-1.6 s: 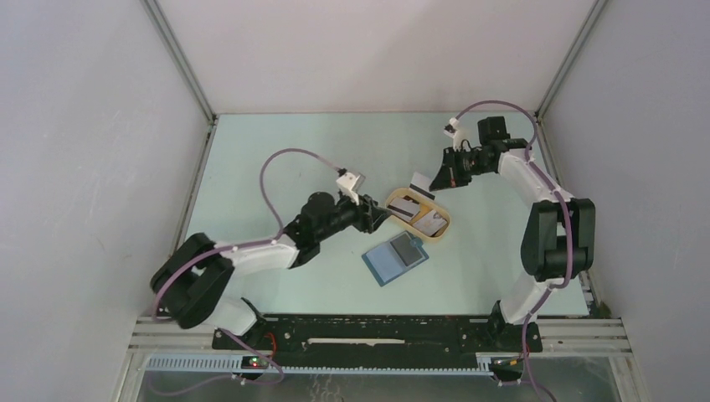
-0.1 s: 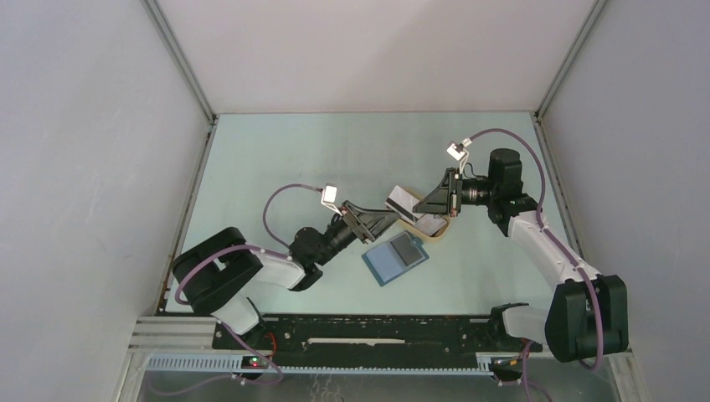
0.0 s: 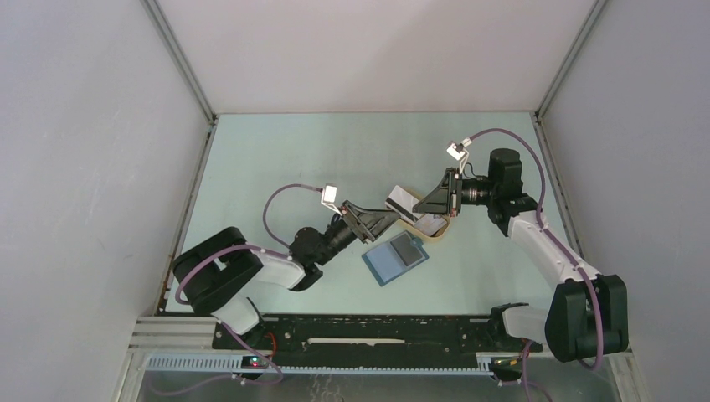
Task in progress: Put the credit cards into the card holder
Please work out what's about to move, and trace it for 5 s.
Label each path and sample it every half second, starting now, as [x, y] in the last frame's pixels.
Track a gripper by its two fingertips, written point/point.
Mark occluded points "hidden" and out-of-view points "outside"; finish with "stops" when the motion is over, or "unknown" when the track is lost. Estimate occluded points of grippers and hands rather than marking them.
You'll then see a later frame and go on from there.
white credit card with black stripe: [404, 203] [402, 205] [400, 206] [391, 221] [378, 251] [376, 259] [374, 250] stops
robot's left gripper: [395, 211]/[399, 213] [393, 208]/[396, 209] [394, 207]/[394, 207] [381, 217]/[381, 217] [371, 250]/[371, 250] [370, 256]/[370, 256] [371, 251]/[371, 251] [368, 241]/[368, 241] [365, 248]/[365, 248] stops
robot's right gripper: [413, 208]/[413, 208] [413, 208]/[413, 208] [409, 212]/[409, 212] [412, 211]/[415, 201] [418, 260]/[418, 260] [427, 250]/[427, 250] [423, 256]/[423, 256] [414, 265]/[414, 265] stops

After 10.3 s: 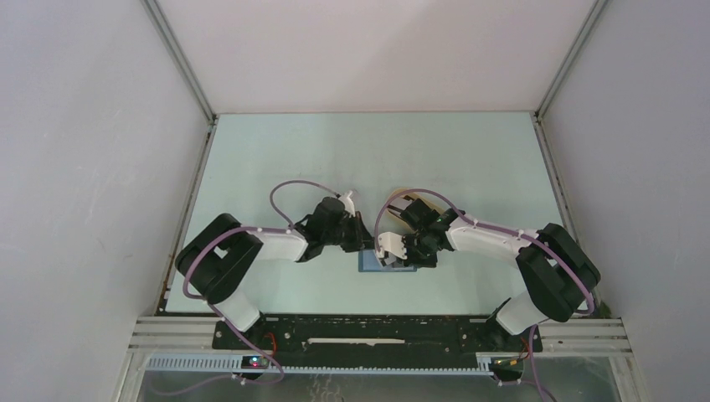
robot's left gripper: [378, 246]/[378, 246] [382, 248]/[382, 248] [385, 251]/[385, 251] [385, 252]/[385, 252] [383, 253]/[386, 252] [382, 253]/[387, 252] [382, 253]/[386, 252] [382, 253]/[387, 251] [380, 254]/[386, 252] [379, 257]/[384, 254] [377, 261]/[381, 258]
robot's right gripper: [416, 267]/[416, 267] [416, 267]/[416, 267] [416, 267]/[416, 267] [416, 269]/[416, 269] [416, 269]/[416, 269] [415, 270]/[415, 270] [413, 265]/[413, 261] [400, 260]/[400, 260] stops

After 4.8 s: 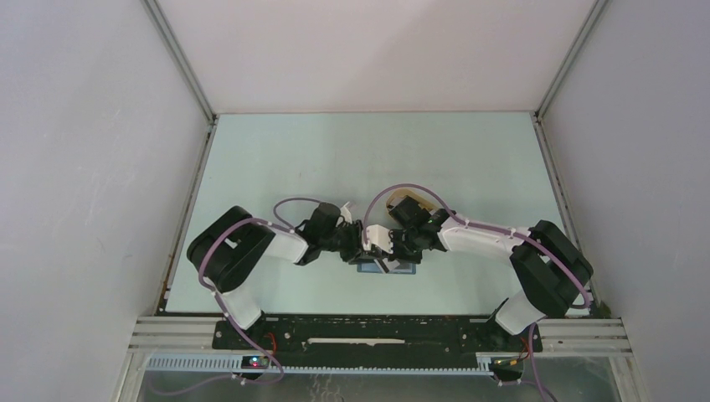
robot's right gripper: [400, 261]/[400, 261] [399, 261]/[399, 261] [399, 261]/[399, 261] [399, 262]/[399, 259] [404, 255]/[404, 253] [405, 255]/[405, 254] [405, 256]/[405, 255] [405, 256]/[405, 255] [404, 256]/[404, 255] [385, 265]/[385, 265] [377, 267]/[377, 267]

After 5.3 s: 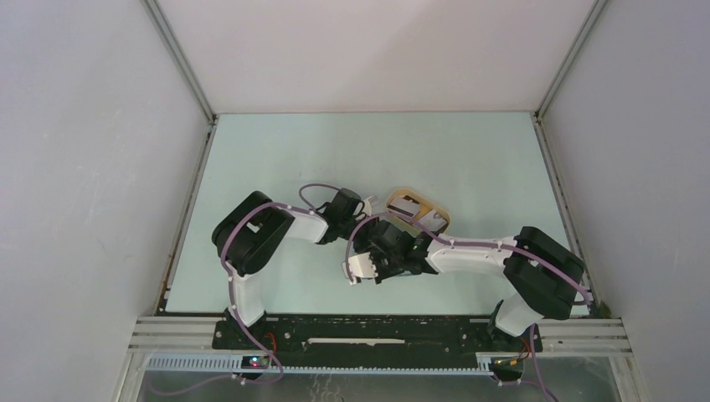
robot's left gripper: [389, 259]/[393, 257] [389, 259]/[394, 257] [389, 257]/[395, 255] [385, 253]/[391, 251] [369, 255]/[374, 254] [373, 257]/[375, 256] [375, 256]/[378, 255] [365, 228]/[370, 230] [345, 224]/[362, 228] [358, 241]/[378, 258] [346, 245]/[367, 255]
robot's right gripper: [380, 265]/[380, 265] [386, 262]/[386, 262] [395, 259]/[395, 259] [399, 254]/[399, 254] [388, 257]/[388, 257] [392, 256]/[392, 256] [394, 250]/[394, 247] [409, 246]/[410, 241] [418, 234]/[418, 234] [419, 229]/[424, 222] [408, 239]/[414, 226]

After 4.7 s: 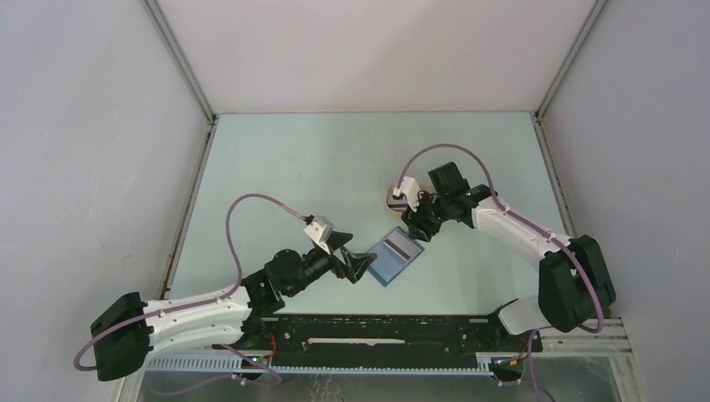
robot's left gripper: [353, 236]/[375, 253] [349, 254]/[369, 259] [352, 268]/[372, 268] [354, 264]/[375, 266] [360, 246]/[382, 249] [356, 247]/[379, 247] [363, 242]/[383, 246] [385, 226]/[401, 238] [390, 225]/[398, 231] [396, 221]/[407, 230] [393, 225]/[402, 234]
robot's right gripper: [410, 236]/[415, 224] [411, 241]/[417, 228] [409, 239]/[413, 231] [413, 229]/[413, 229] [422, 227]/[422, 227] [423, 226]/[423, 226] [413, 233]/[413, 233] [412, 238]/[412, 238] [413, 236]/[413, 236] [418, 235]/[418, 235] [422, 232]/[422, 232]

